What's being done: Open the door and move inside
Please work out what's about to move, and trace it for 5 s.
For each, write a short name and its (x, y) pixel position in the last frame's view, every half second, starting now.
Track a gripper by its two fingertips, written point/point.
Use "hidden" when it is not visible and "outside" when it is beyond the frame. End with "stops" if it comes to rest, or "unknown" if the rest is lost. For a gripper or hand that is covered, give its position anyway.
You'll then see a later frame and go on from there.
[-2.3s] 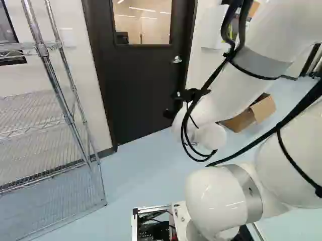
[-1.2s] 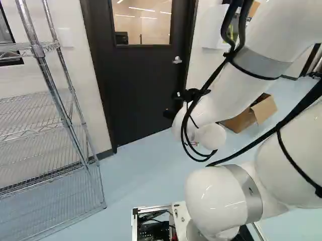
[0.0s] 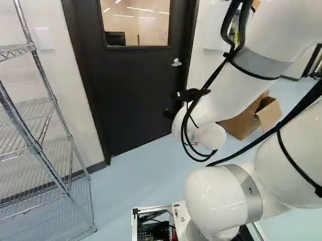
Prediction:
dark door with window: (137, 72) (134, 73) (137, 74) (140, 75) (136, 77) (134, 79) (132, 81) stops
robot's right gripper: (167, 109)/(188, 108) (167, 109)/(188, 108) (167, 109)/(188, 108) (167, 109)/(188, 108) (167, 109)/(188, 108) (167, 109)/(188, 108) (167, 109)/(188, 108) (167, 109)/(188, 108) (166, 105)/(188, 104) (165, 97)/(187, 96) (165, 89)/(186, 89)

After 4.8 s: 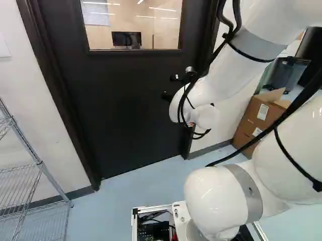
robot's right gripper: (165, 92)/(186, 92) (165, 85)/(186, 85) (164, 78)/(186, 78) (164, 71)/(185, 71) (163, 69)/(184, 69) (163, 67)/(183, 68) (160, 69)/(179, 70) (161, 74)/(179, 74) (161, 79)/(179, 79) (161, 84)/(178, 84) (162, 87)/(179, 87)

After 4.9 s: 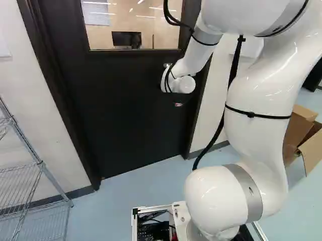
robot's right gripper: (161, 87)/(178, 87) (165, 85)/(183, 85) (170, 82)/(190, 83) (171, 76)/(191, 77) (171, 70)/(192, 71) (172, 64)/(192, 66) (171, 65)/(190, 67) (170, 70)/(188, 72) (169, 75)/(187, 76) (169, 80)/(186, 81) (168, 84)/(186, 85)

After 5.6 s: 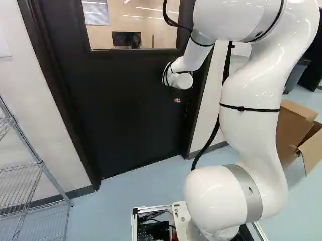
dark door with window: (130, 82) (128, 81) (126, 80) (124, 79) (122, 78) (120, 77) (116, 77) (112, 76) (111, 75) stops
robot's right gripper: (168, 83)/(185, 87) (166, 84)/(181, 90) (160, 83)/(175, 89) (156, 81)/(170, 87) (152, 79)/(166, 85) (144, 81)/(159, 84) (134, 83)/(149, 83) (132, 83)/(146, 82) (133, 84)/(148, 84) (136, 86)/(151, 85) (139, 87)/(154, 85)

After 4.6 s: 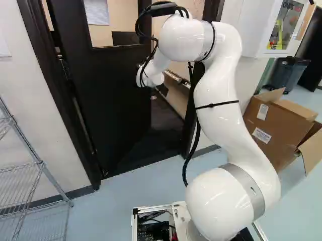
robot's right gripper: (137, 86)/(152, 85) (139, 87)/(155, 85) (143, 86)/(159, 84) (147, 85)/(164, 83) (151, 87)/(169, 85) (157, 89)/(175, 87) (163, 91)/(181, 89) stops

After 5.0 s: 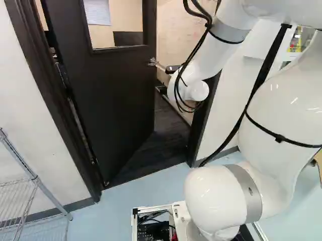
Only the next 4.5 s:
dark door with window: (111, 78) (125, 79) (132, 82) (137, 85) (137, 87) (138, 87) (136, 87) (131, 86) (126, 85) (121, 84)
robot's right gripper: (163, 91)/(182, 89) (163, 91)/(182, 89) (163, 91)/(182, 89) (163, 91)/(182, 89) (163, 91)/(182, 89) (161, 90)/(180, 88) (156, 88)/(174, 87) (152, 86)/(170, 86) (147, 84)/(164, 85) (140, 84)/(157, 84)

